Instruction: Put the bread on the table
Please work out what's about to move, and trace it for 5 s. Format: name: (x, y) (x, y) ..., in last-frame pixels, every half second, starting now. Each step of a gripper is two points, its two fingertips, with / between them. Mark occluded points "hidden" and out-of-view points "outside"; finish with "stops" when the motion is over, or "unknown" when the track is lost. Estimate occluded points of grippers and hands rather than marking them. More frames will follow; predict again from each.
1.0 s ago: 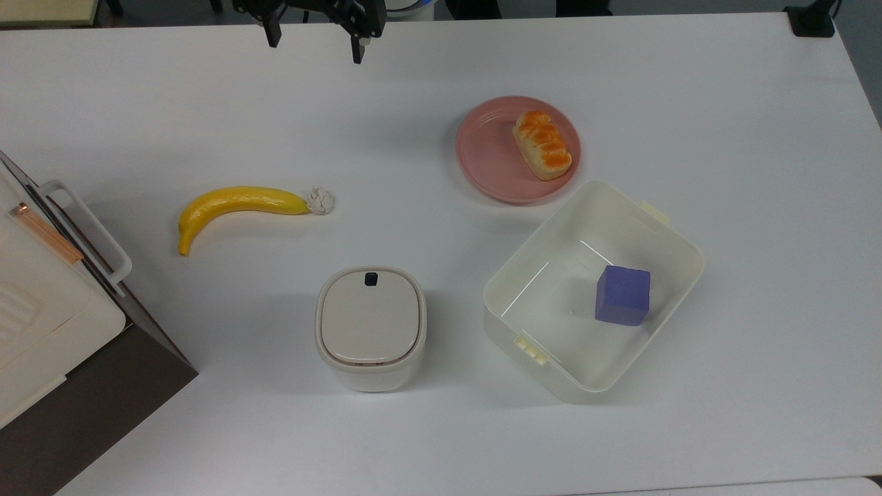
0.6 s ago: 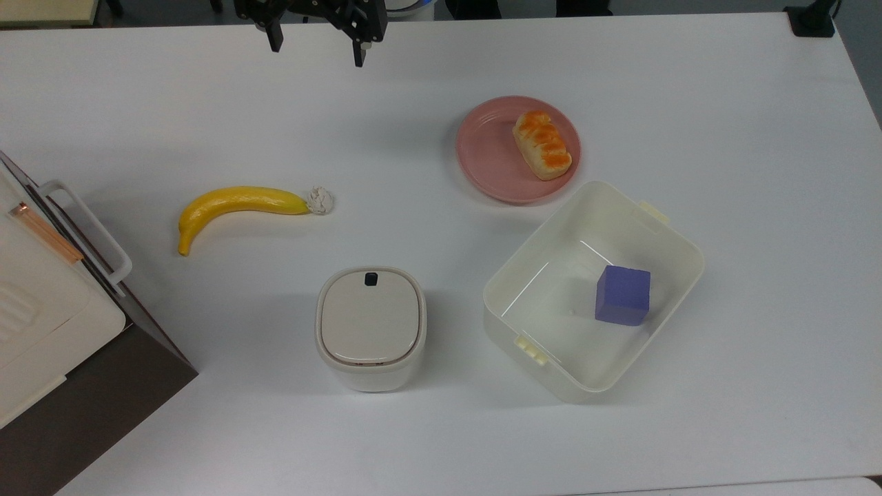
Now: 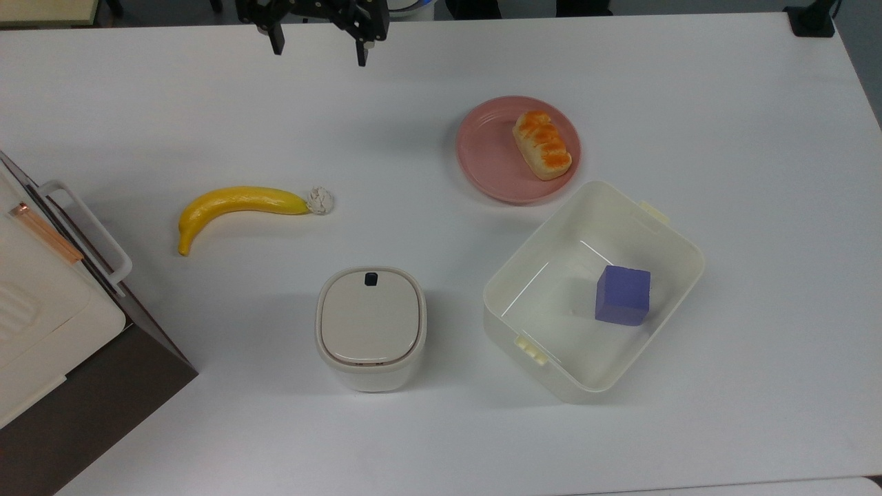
golden bread loaf: (542, 145) (542, 145) (542, 145) (542, 145) (538, 146) (531, 149) (522, 154) (486, 160) (421, 167) (404, 166) (423, 162)
gripper: (284, 51)/(360, 61) (376, 73)/(439, 65) (460, 87)/(511, 80) (516, 113)/(570, 110) (542, 118)/(591, 113) (511, 137)/(559, 135) (519, 147)/(531, 146) (513, 148)/(521, 147) (424, 161)/(432, 160) (390, 165)/(397, 164) (418, 162)/(425, 161)

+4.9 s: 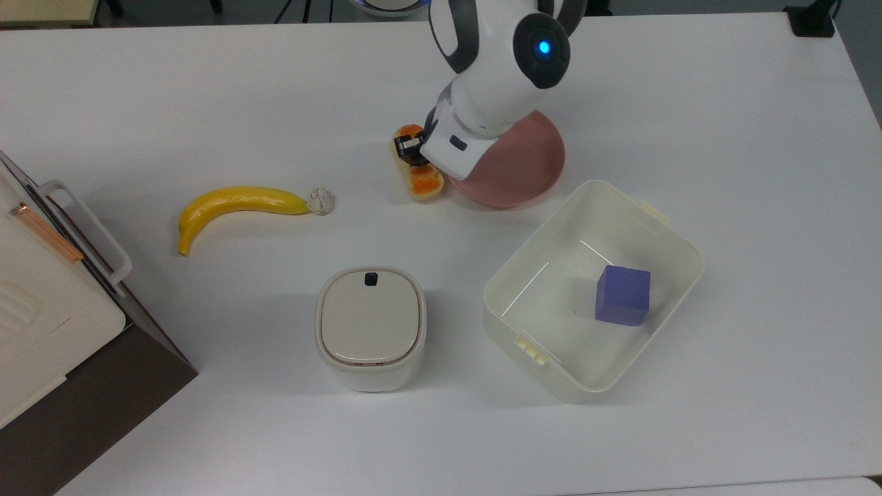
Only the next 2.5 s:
golden bread loaf: (418, 163) (455, 158) (475, 149) (419, 165) stops
pink plate: (502, 154) (529, 143) (554, 131) stops
gripper: (414, 162)/(421, 161) (447, 159)/(453, 158) (476, 148)/(482, 147) (402, 162)/(423, 160) (370, 157)/(429, 158) (296, 109)/(369, 122)

